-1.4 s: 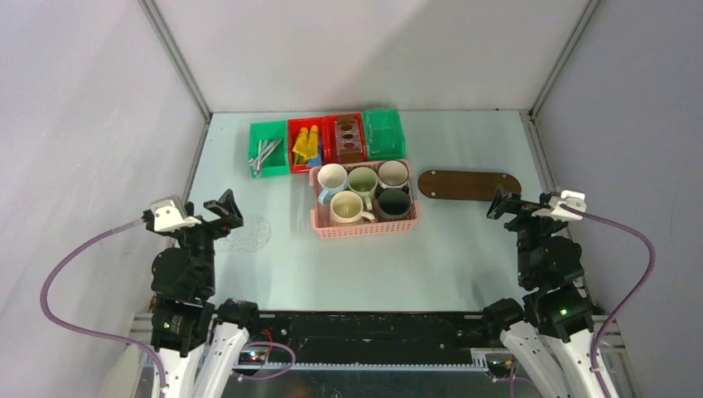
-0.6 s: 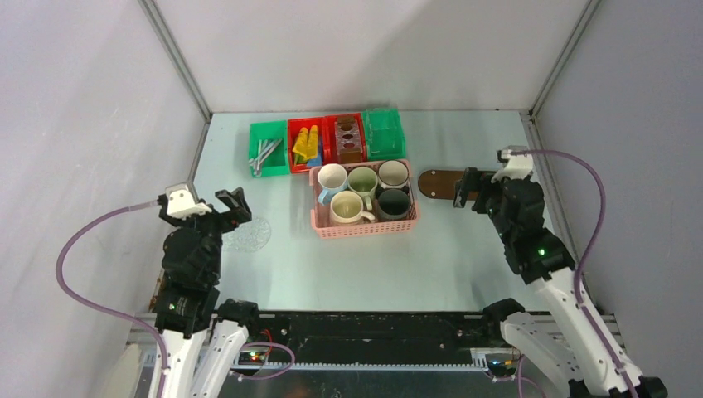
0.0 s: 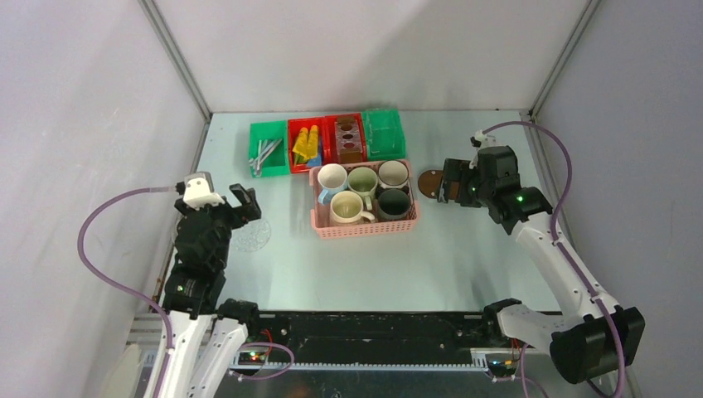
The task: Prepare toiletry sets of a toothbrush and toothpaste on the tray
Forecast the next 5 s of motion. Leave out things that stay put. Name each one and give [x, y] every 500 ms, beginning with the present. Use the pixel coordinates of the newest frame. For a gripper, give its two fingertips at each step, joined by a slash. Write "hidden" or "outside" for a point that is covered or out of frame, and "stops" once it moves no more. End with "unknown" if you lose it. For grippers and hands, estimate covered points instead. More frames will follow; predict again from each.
white mug with black rim: [393, 177] [393, 177] [393, 177] [393, 177] [392, 176] [391, 173] [398, 161] [429, 151] [477, 165] [500, 175] [507, 178]
robot's left gripper: [218, 197]/[252, 188] [221, 196]/[256, 188] [227, 199]/[261, 192] stops
robot's right gripper: [437, 191]/[469, 194] [412, 184]/[440, 182] [391, 162]/[413, 165] [396, 173]/[408, 178] [400, 178]/[406, 182] [405, 181]/[406, 181] [408, 160]/[409, 160] [451, 141]/[453, 141] [489, 157]/[490, 156] [516, 168]/[517, 167] [522, 170]/[524, 170]

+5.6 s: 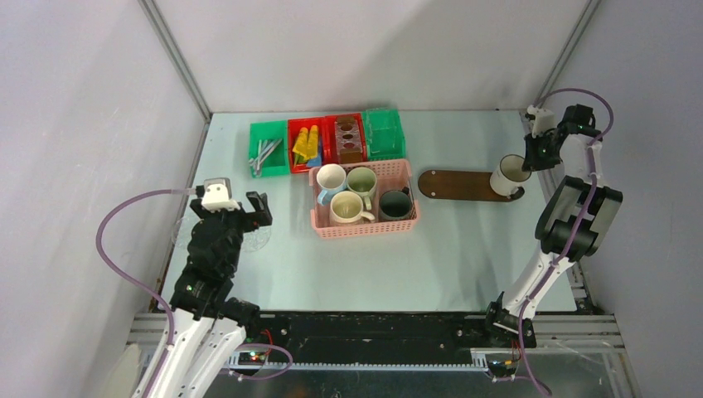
clear plastic toothbrush holder: [382, 132] [382, 132] [382, 132] [382, 132] [382, 132] [382, 132] [381, 131] [382, 116] [384, 113] [378, 117] [371, 125]
robot's left gripper: [230, 198]/[265, 194] [230, 198]/[265, 194] [230, 198]/[265, 193] [230, 199]/[265, 194] [234, 201]/[268, 196] [237, 202]/[271, 198] [237, 202]/[272, 198] [238, 201]/[272, 197] [247, 183]/[281, 182] [279, 149]/[305, 153] [314, 139]/[332, 143]
robot's right gripper: [525, 167]/[527, 167] [523, 163]/[534, 160] [522, 132]/[546, 129] [452, 108]/[475, 100] [399, 129]/[417, 123] [387, 124]/[398, 120] [395, 122]/[395, 122] [402, 106]/[402, 106] [410, 106]/[411, 106] [404, 115]/[405, 115] [397, 124]/[397, 124]

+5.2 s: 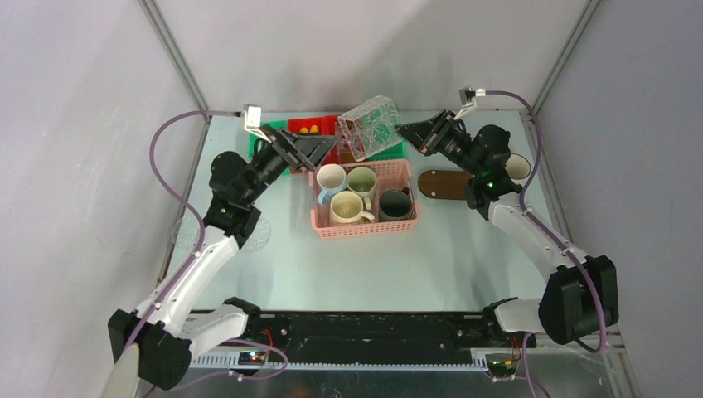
clear plastic toothbrush holder: [369, 128] [369, 129] [369, 131] [362, 138] [352, 147] [351, 159] [355, 162] [362, 163] [375, 164] [431, 155] [461, 176]
robot's left gripper: [321, 134]/[337, 137] [343, 130]/[348, 130] [351, 128]/[351, 128] [350, 134]/[350, 134] [343, 143]/[343, 143] [349, 152]/[349, 152] [356, 154]/[356, 154] [359, 154]/[359, 154] [342, 161]/[358, 153] [289, 175]/[319, 175] [253, 199]/[287, 198]
robot's right gripper: [395, 126]/[395, 126] [392, 129]/[392, 129] [390, 129]/[390, 129] [398, 129]/[405, 130] [408, 132]/[423, 129] [371, 157]/[388, 150] [363, 166]/[375, 161] [371, 166]/[374, 164] [390, 167]/[393, 165] [442, 159]/[446, 158] [464, 175]/[468, 175]

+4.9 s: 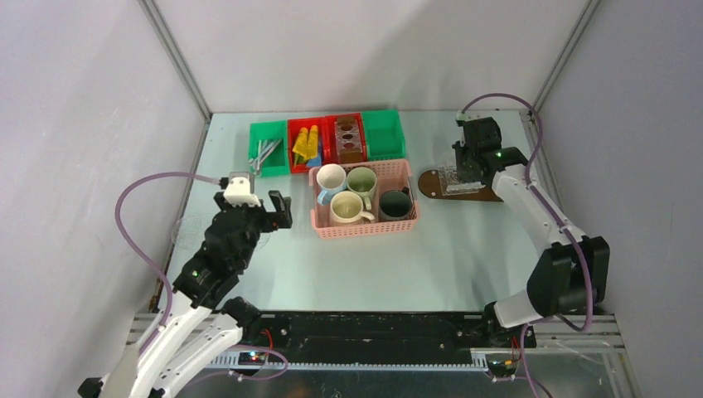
clear plastic toothbrush holder: [460, 176] [466, 178] [472, 179] stops
robot's left gripper: [255, 198]/[289, 197] [244, 199]/[279, 198] stops
robot's right gripper: [463, 174]/[467, 174] [474, 179]/[477, 179] [479, 177]/[482, 177] [477, 178]/[484, 178] [476, 176]/[488, 176] [459, 156]/[476, 154] [409, 177]/[421, 164] [399, 201]/[403, 185] [379, 179]/[390, 169] [370, 181]/[382, 176] [375, 179]/[376, 179]

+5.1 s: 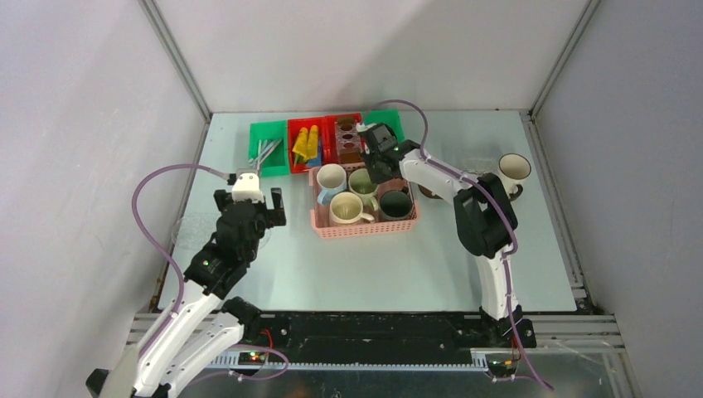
light green mug: [364, 186] [368, 175] [408, 151] [438, 165] [437, 174] stops
robot's right gripper: [376, 179]/[376, 179] [382, 165]/[383, 165] [426, 139]/[427, 139] [456, 158]/[457, 158] [453, 167]/[454, 167] [448, 168]/[455, 167] [435, 154]/[446, 153] [424, 163]/[433, 160] [424, 172]/[429, 171] stops

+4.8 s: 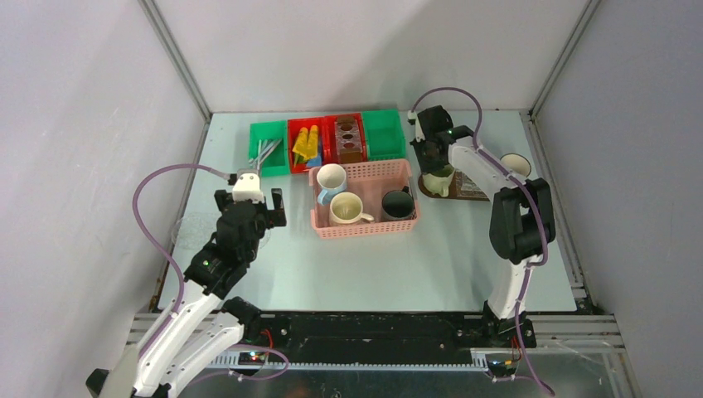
light blue mug: [332, 181] [332, 181] [332, 181] [332, 181] [332, 181] [332, 181] [332, 181] [332, 181] [332, 178] [311, 179] [253, 201]
robot's left gripper: [243, 200]/[278, 199] [243, 200]/[278, 199] [243, 200]/[278, 199] [244, 202]/[279, 201] [262, 187]/[297, 187] [305, 172]/[336, 176] [330, 172]/[353, 178] [344, 183]/[347, 183] [347, 179]/[347, 179] [326, 178]/[326, 178] [265, 199]/[265, 199]
robot's right gripper: [427, 171]/[428, 170] [429, 170]/[430, 170] [426, 167]/[433, 165] [425, 145]/[439, 142] [451, 142]/[478, 138] [476, 170]/[514, 170] [495, 194]/[534, 201] stops

